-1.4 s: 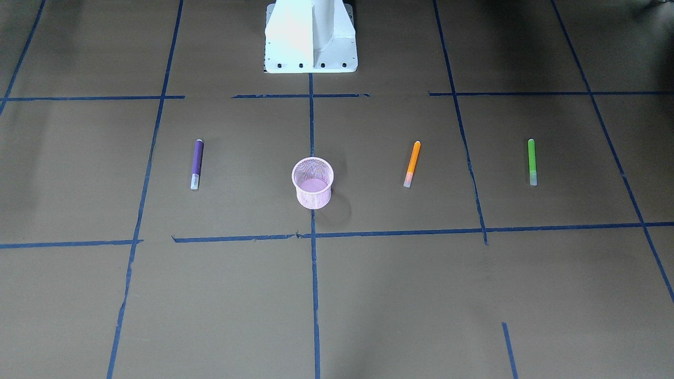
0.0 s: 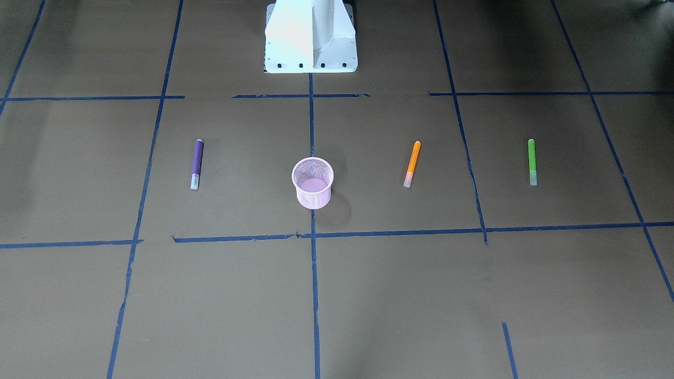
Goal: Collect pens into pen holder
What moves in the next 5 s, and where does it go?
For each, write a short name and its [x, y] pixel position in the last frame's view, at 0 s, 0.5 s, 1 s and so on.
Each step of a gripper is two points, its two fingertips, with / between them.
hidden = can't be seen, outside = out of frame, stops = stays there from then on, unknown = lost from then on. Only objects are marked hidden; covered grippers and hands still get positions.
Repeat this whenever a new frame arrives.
robot's left gripper: outside outside [671, 165]/[627, 157] [625, 175]/[584, 164] [608, 177]/[568, 165] [605, 178]/[565, 165] [604, 179]/[564, 166] [597, 178]/[557, 166] [579, 187]/[543, 175] [563, 188]/[529, 176] [561, 187]/[526, 175]

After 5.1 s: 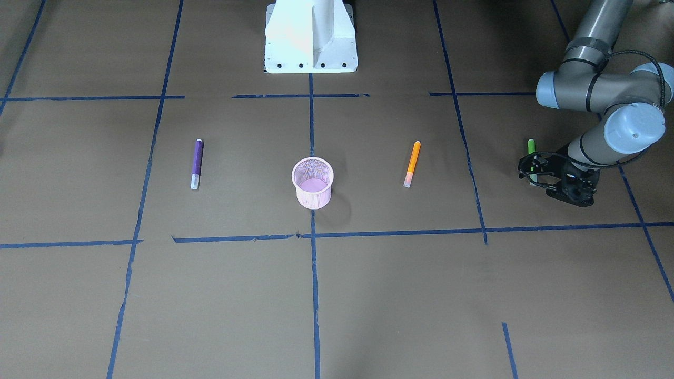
green pen: [532, 162] [534, 163] [537, 163] [538, 167] [538, 173] [527, 177] [478, 176] [428, 174] [385, 173] [348, 174] [315, 175]
robot's left gripper: [561, 187]/[526, 175] [556, 186]/[528, 177] [544, 184]/[536, 181] [541, 184]/[535, 182] [547, 187]/[541, 185] [534, 205]/[527, 202] [479, 213]/[471, 209] [398, 198]/[391, 194] [316, 180]/[309, 176] [302, 193]/[295, 188] [303, 193]/[297, 189]

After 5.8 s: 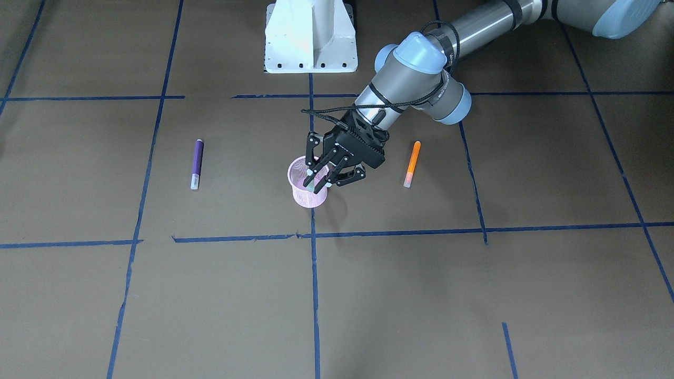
green pen: [318, 177] [310, 179] [304, 181] stops
robot's left gripper: [310, 191]/[302, 186] [329, 199]/[293, 176] [373, 221]/[332, 202] [431, 219]/[389, 205] [441, 214]/[399, 201] [443, 213]/[401, 201] [454, 205]/[413, 191] [443, 175]/[406, 159] [432, 161]/[398, 145] [429, 166]/[397, 152] [429, 173]/[397, 159]
robot's right gripper: outside outside outside outside outside outside outside outside outside [47, 200]/[38, 204] [78, 184]/[69, 189]

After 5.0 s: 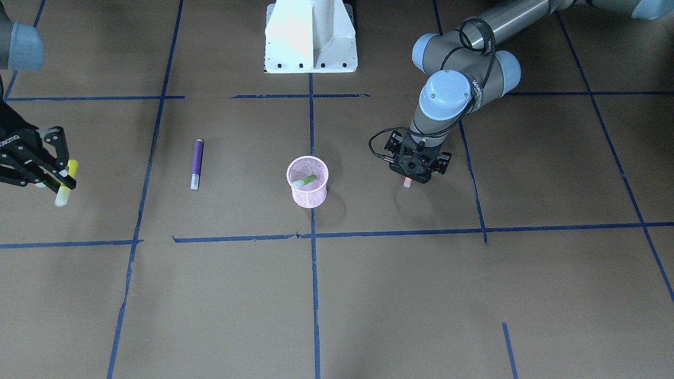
yellow pen: [66, 183] [155, 165] [225, 157] [286, 155] [311, 159] [311, 168] [310, 175] [310, 178] [310, 182] stops
robot's right gripper: [75, 186]/[66, 191] [144, 167]/[136, 173] [243, 152]/[235, 158] [302, 148]/[294, 154] [322, 163]/[314, 168] [323, 178]/[315, 183] [319, 177]/[311, 181] [320, 175]/[309, 182] [330, 166]/[293, 186] [315, 166]/[275, 183] [270, 171]/[227, 183]

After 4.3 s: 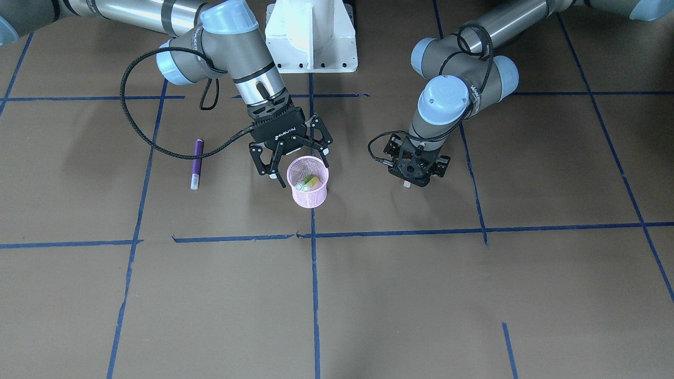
orange pen: [412, 164] [412, 165] [412, 166] [412, 167] [417, 177] [407, 180] [394, 182] [384, 184] [375, 185] [349, 181] [324, 178]
robot's left gripper: [428, 175]/[396, 161] [426, 175]/[398, 162] [419, 174]/[405, 168] [416, 175]/[410, 172] [418, 184]/[412, 181] [405, 188]/[397, 186] [388, 190]/[380, 187] [380, 192]/[371, 189] [371, 195]/[362, 192] [330, 194]/[322, 190] [308, 200]/[300, 195]
robot's right gripper: [327, 167]/[288, 186] [291, 167]/[250, 181] [248, 171]/[205, 183] [235, 171]/[192, 181] [230, 170]/[188, 178] [220, 171]/[180, 176] [206, 173]/[166, 175] [209, 172]/[171, 173] [216, 171]/[181, 173] stops

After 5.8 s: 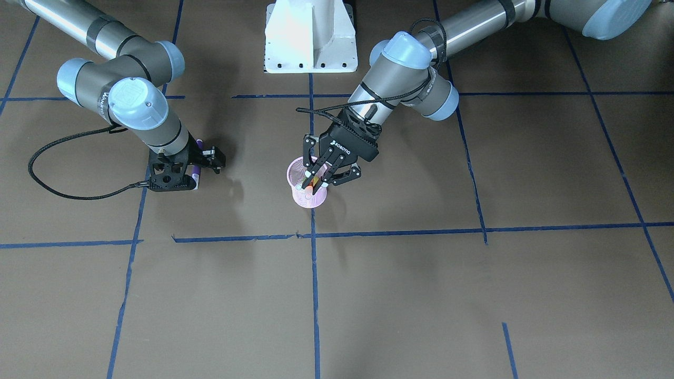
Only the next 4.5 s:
purple pen: [197, 164] [197, 164] [197, 164] [197, 164] [198, 164] [199, 164] [199, 165] [195, 172] [189, 180] [180, 194]
robot's left gripper: [307, 193]/[301, 188] [309, 192]/[301, 187] [318, 194]/[292, 179] [326, 196]/[290, 175] [348, 207]/[308, 188] [400, 211]/[357, 196] [474, 211]/[430, 196] [574, 218]/[531, 203] outside/[638, 215] outside
robot's right gripper: [219, 170]/[183, 172] [218, 171]/[183, 173] [218, 172]/[182, 173] [218, 172]/[184, 173] [215, 174]/[188, 174] [207, 175]/[197, 175] [205, 175]/[198, 175] [200, 181]/[194, 181] [191, 192]/[184, 193] [181, 207]/[173, 208]

